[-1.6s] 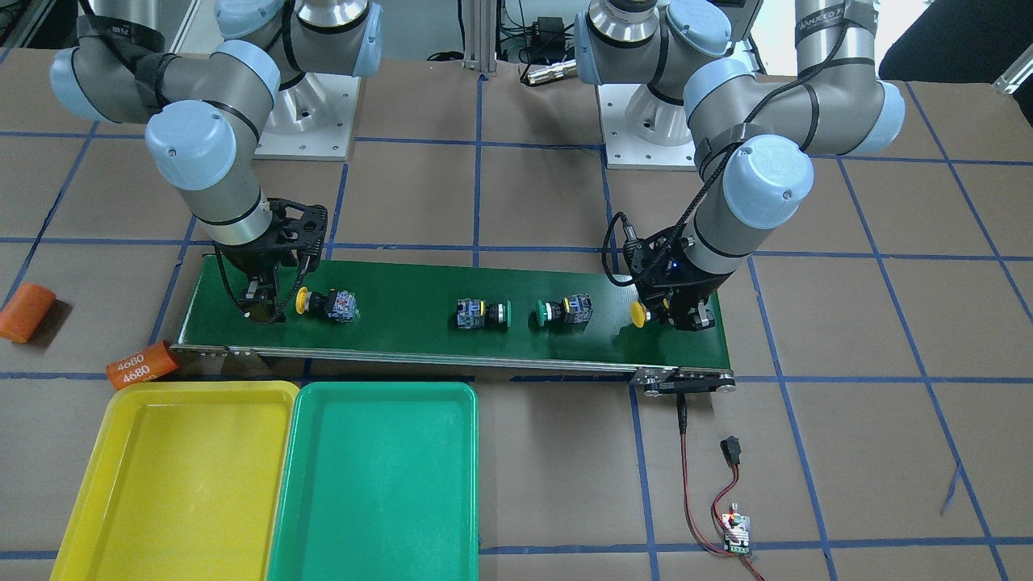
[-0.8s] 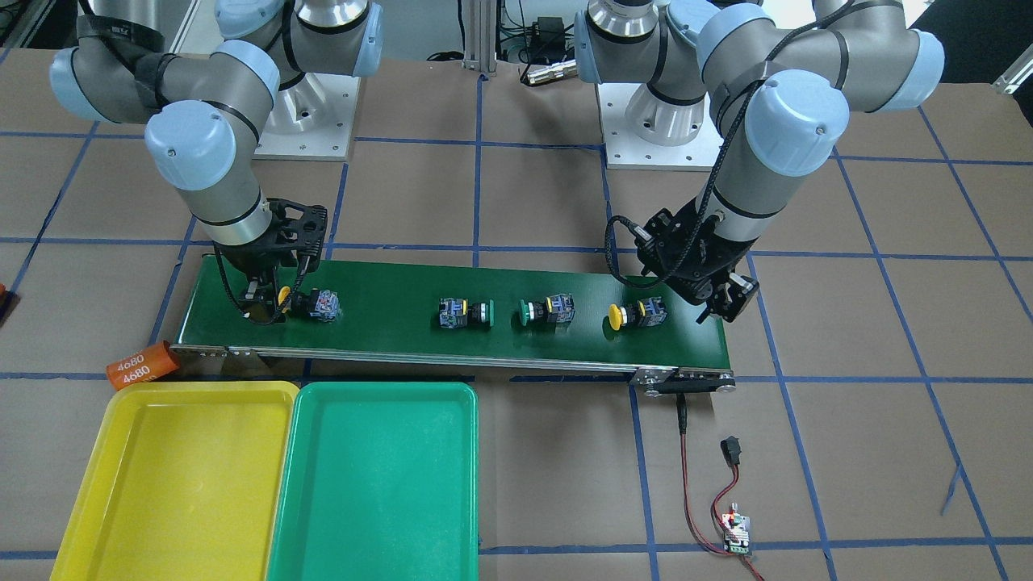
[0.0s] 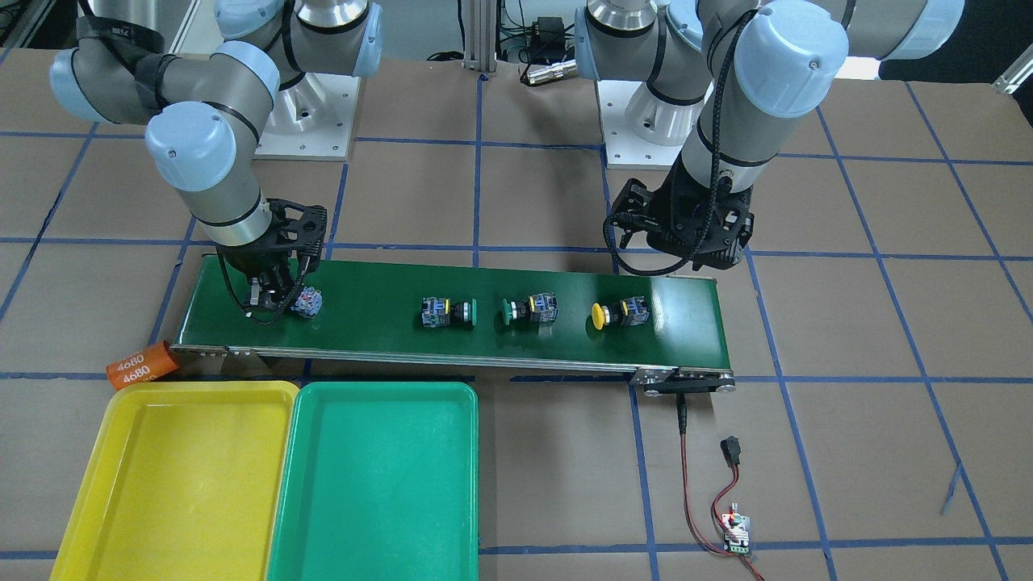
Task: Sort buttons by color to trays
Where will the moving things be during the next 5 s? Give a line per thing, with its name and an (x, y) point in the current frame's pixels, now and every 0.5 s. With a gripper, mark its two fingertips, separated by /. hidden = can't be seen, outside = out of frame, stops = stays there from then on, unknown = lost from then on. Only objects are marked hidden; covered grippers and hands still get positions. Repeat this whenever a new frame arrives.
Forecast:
yellow-capped push button: (292, 300) (235, 344) (179, 387) (159, 423) (149, 457) (145, 470) stops
green-capped push button: (449, 311) (438, 311) (427, 310) (416, 309) (404, 309) (392, 308) (380, 308) (368, 307) (356, 307) (346, 310) (335, 313)
green-capped push button: (529, 308) (518, 308) (506, 307) (495, 307) (485, 307) (473, 306) (460, 305) (448, 304) (437, 303) (426, 303) (414, 302)
yellow-capped push button: (620, 311) (609, 311) (598, 311) (587, 311) (576, 310) (564, 310) (553, 310) (541, 310) (530, 310) (519, 308) (507, 307)
robot's left gripper: (691, 265)/(625, 245) (693, 253)/(626, 240) (693, 245)/(625, 236) (697, 237)/(627, 229) (698, 235)/(628, 227) (697, 237)/(628, 228) (700, 237)/(631, 228) (700, 238)/(631, 229) (701, 236)/(632, 227) stops
robot's right gripper: (290, 282)/(284, 311) (278, 300)/(273, 319) (191, 362)/(180, 384) (118, 416)/(105, 440) (114, 416)/(95, 449) (135, 371)/(103, 435) (216, 301)/(199, 358) (283, 286)/(272, 341) (327, 284)/(319, 337) (334, 282)/(325, 334) (324, 304)/(320, 323)

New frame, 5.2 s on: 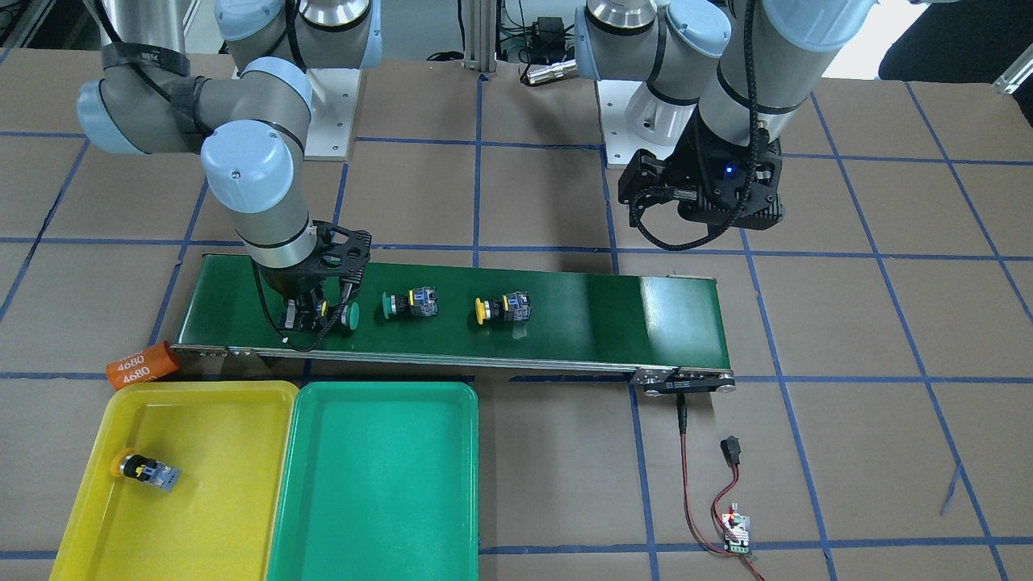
green-capped push button: (331, 315) (312, 377) (311, 416) (322, 429) (337, 433) stops
green-capped push button: (410, 302) (398, 302) (386, 301) (376, 300) (365, 300) (354, 299) (342, 298) (331, 297) (321, 297) (312, 297) (305, 296)
yellow-capped push button: (502, 307) (490, 307) (478, 307) (468, 306) (459, 305) (448, 305) (436, 304) (424, 303) (414, 303) (404, 302) (396, 302)
robot's right gripper: (321, 309)/(315, 328) (301, 364)/(295, 386) (307, 415)/(302, 438) (318, 413)/(313, 445) (311, 375)/(301, 439) (284, 295)/(276, 353) (292, 274)/(283, 326) (296, 273)/(287, 325) (297, 273)/(288, 325) (302, 274)/(291, 325) (301, 283)/(293, 320)

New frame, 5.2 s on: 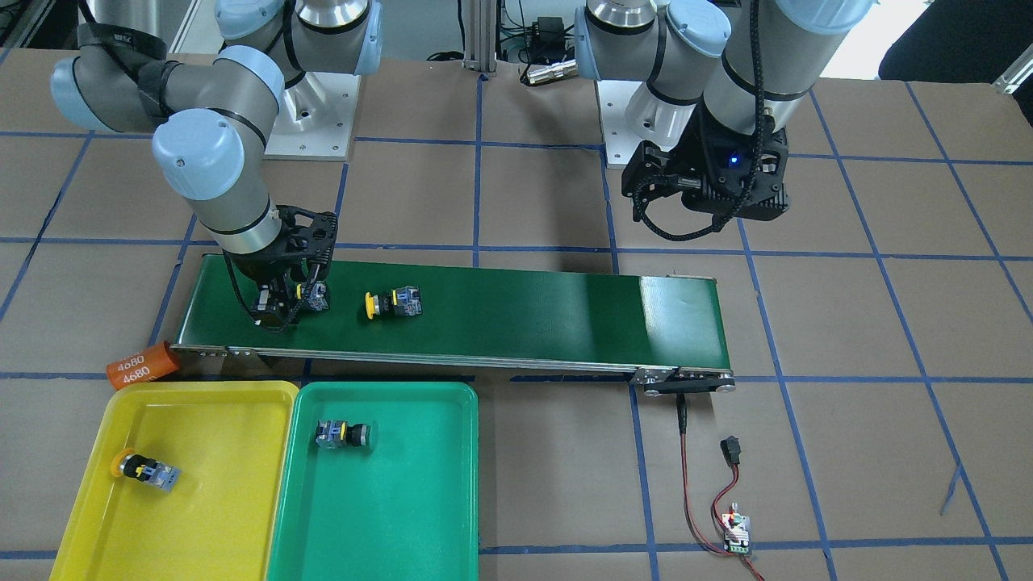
green-capped push button: (302, 295) (282, 336) (262, 376) (309, 399) (371, 419) (411, 433) stops
yellow-capped push button: (392, 302) (380, 301) (367, 300) (355, 300) (343, 300) (336, 300) hidden (307, 297) (301, 296) (290, 296) (278, 302)
robot's right gripper: (298, 293)/(293, 314) (280, 318)/(275, 337) (258, 372)/(252, 394) (346, 398)/(344, 420) (405, 413)/(404, 435) (404, 394)/(402, 444) (326, 355)/(315, 420) (267, 305)/(257, 362) (263, 299)/(252, 348) (266, 276)/(264, 327) (262, 284)/(262, 313)

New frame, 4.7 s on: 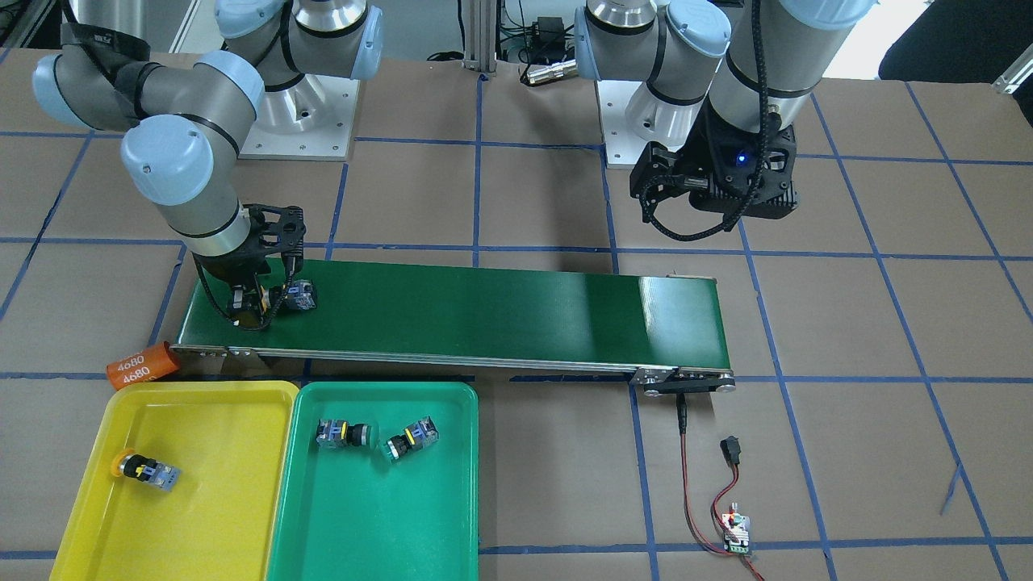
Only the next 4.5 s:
yellow-capped push button: (287, 295) (274, 306) (261, 316) (238, 381) (214, 460) (211, 468) stops
robot's left gripper: (721, 226)/(648, 217) (722, 226)/(648, 217) (722, 225)/(649, 217) (721, 225)/(648, 217) (721, 224)/(648, 215) (723, 215)/(649, 207) (730, 215)/(655, 207) (735, 210)/(658, 202) (724, 208)/(647, 197) (739, 207)/(662, 199)
robot's right gripper: (265, 273)/(263, 324) (261, 287)/(260, 310) (237, 314)/(235, 338) (208, 405)/(204, 433) (210, 403)/(204, 460) (218, 316)/(203, 384) (259, 177)/(223, 240) (276, 161)/(204, 203) (265, 182)/(181, 185) (255, 188)/(173, 178)

